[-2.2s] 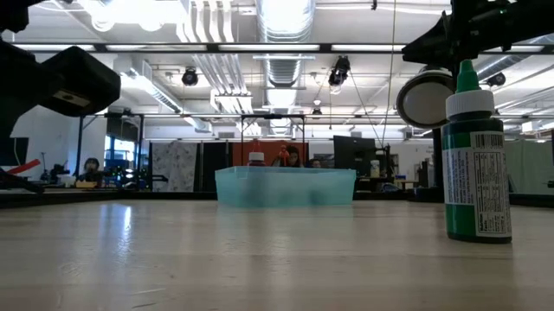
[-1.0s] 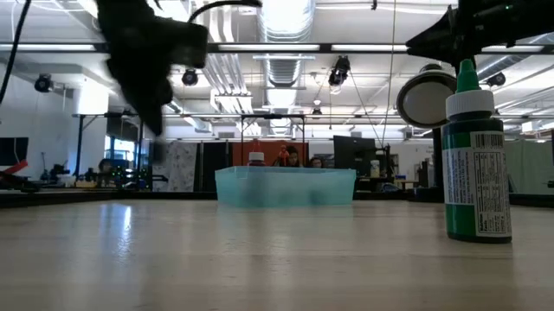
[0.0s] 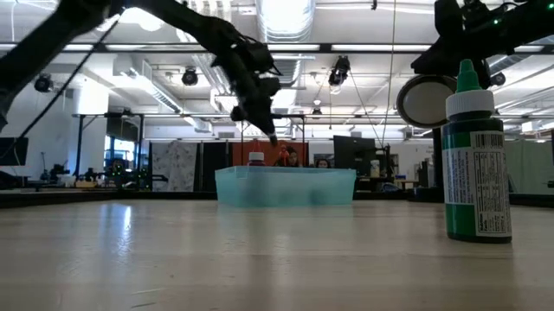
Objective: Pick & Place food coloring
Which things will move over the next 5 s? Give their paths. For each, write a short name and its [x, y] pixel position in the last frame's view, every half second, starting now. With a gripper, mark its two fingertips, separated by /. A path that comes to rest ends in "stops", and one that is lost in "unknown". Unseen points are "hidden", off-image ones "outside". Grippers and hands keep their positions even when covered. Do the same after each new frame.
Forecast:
dark food coloring bottle: [272, 136] [274, 161] [276, 179] stops
robot's left gripper: [269, 132]/[270, 132] [277, 163]/[278, 163] [276, 179]/[277, 179] [276, 186]/[278, 186] [271, 179]/[277, 180] [281, 131]/[287, 129] [313, 89]/[318, 85] [333, 75]/[339, 69] [350, 58]/[358, 48] [347, 61]/[355, 53] [308, 74]/[312, 68]
robot's right gripper: [409, 69]/[412, 72] [412, 70]/[415, 73] [413, 71]/[415, 74] [413, 72]/[415, 75] [413, 73]/[415, 76] [414, 76]/[416, 79] [414, 77]/[416, 79] [408, 74]/[410, 78] [404, 60]/[404, 65] [407, 54]/[407, 60] [398, 43]/[399, 49]

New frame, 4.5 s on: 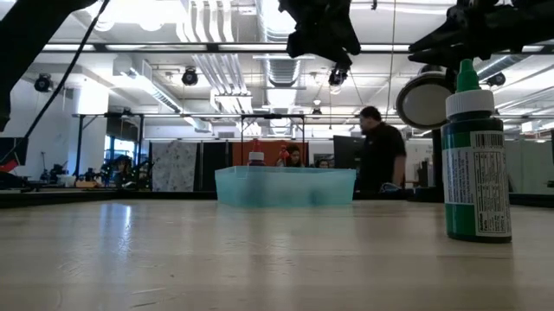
green food coloring bottle: [475, 157] [475, 157] [475, 157] [475, 157] [475, 157] [475, 157] [475, 157] [475, 157] [475, 157] [475, 157] [416, 140]
robot's left gripper: [347, 61]/[355, 53] [308, 74]/[312, 68] [264, 66]/[266, 61] [216, 62]/[218, 56] [203, 76]/[205, 70] [200, 79]/[201, 74] [196, 87]/[198, 83] stops
robot's right gripper: [407, 54]/[407, 60] [398, 43]/[399, 49] [364, 38]/[364, 45] [360, 56]/[362, 60] [438, 15]/[439, 21] [472, 30]/[468, 48] outside/[498, 111] [503, 96]/[461, 119] [485, 97]/[447, 119] [479, 100]/[450, 117] [451, 113]/[439, 118]

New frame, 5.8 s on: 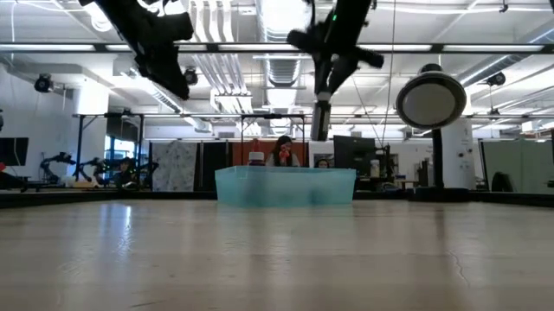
green food coloring bottle: [321, 112] [316, 153] [306, 195] [306, 197] [306, 197] [307, 197] [308, 196] [308, 196] [309, 183] [326, 131] [406, 126]
robot's left gripper: [187, 98]/[188, 95] [170, 107]/[174, 104] [175, 101]/[181, 98] [180, 98]/[188, 94] [184, 95]/[191, 91] [181, 98]/[188, 94] stops
robot's right gripper: [319, 93]/[327, 94] [303, 111]/[309, 113] [296, 143]/[300, 143] [296, 130]/[300, 130] [297, 156]/[308, 158] [300, 176]/[312, 177] [301, 191]/[314, 191] [312, 197]/[325, 197] [308, 200]/[315, 200] [326, 115]/[334, 119] [418, 114]/[428, 120]

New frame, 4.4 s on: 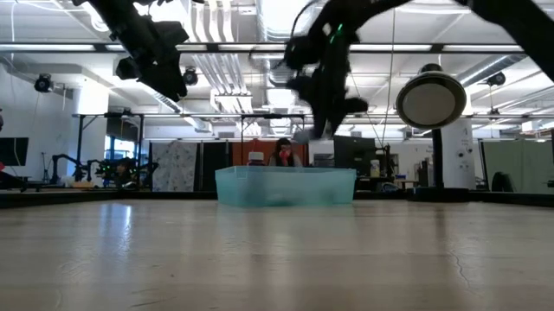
green food coloring bottle: [313, 132] [381, 124] [506, 134] hidden hidden hidden hidden hidden hidden hidden hidden
robot's left gripper: [178, 99]/[185, 96] [179, 99]/[185, 96] [179, 99]/[186, 96] [181, 98]/[186, 96] [183, 97]/[188, 94] [178, 108]/[184, 106] [184, 107]/[190, 104] [185, 106]/[190, 104] stops
robot's right gripper: [319, 140]/[326, 142] [389, 112]/[399, 118] [526, 99]/[540, 106] outside outside outside outside [507, 167]/[516, 161] [544, 116]/outside outside outside

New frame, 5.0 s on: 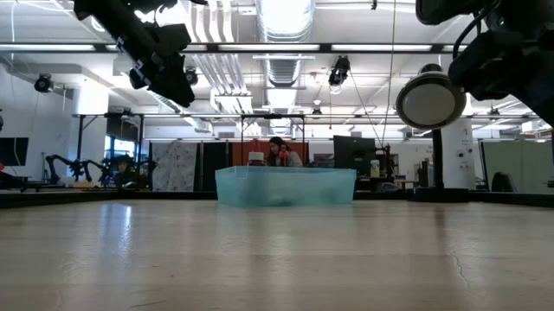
green food coloring bottle: hidden hidden [428, 113] [368, 112] [313, 144] [311, 173] [311, 177] stops
robot's left gripper: [188, 104]/[193, 102] [188, 104]/[193, 102] [188, 104]/[194, 101] [185, 107]/[190, 104] [172, 115]/[179, 111] [165, 118]/[174, 114] [174, 114]/[183, 109] [174, 114]/[183, 109] [174, 113]/[183, 109] [178, 109]/[187, 106] [189, 103]/[195, 100]
robot's right gripper: outside outside [524, 121]/[543, 121] [359, 91]/[369, 93] [305, 129]/[313, 130] [312, 154]/[319, 153] [311, 163]/[319, 164] [309, 162]/[318, 162] [315, 123]/[325, 128] [354, 66]/[354, 75] [521, 58]/[518, 68]

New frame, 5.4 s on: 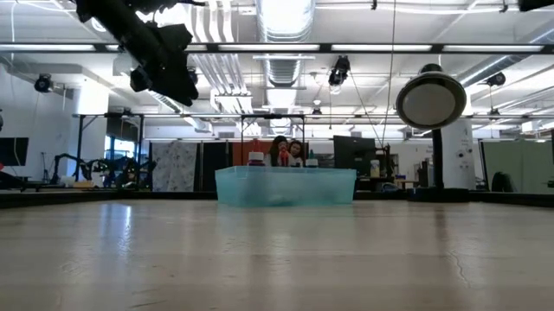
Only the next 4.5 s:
yellow food coloring bottle: hidden hidden hidden hidden hidden hidden [464, 109] [357, 112] [316, 143] [309, 166]
robot's left gripper: [191, 103]/[197, 99] [187, 116]/[193, 112] [187, 116]/[194, 111] [187, 116]/[194, 111] [188, 115]/[195, 111] [187, 116]/[194, 112] [189, 114]/[196, 110] [184, 119]/[191, 113] [172, 122]/[179, 117] [160, 125]/[168, 120]
robot's right gripper: outside outside outside outside outside outside [471, 83]/[474, 82] [353, 94]/[359, 95] [309, 127]/[315, 128] [303, 153]/[309, 153]

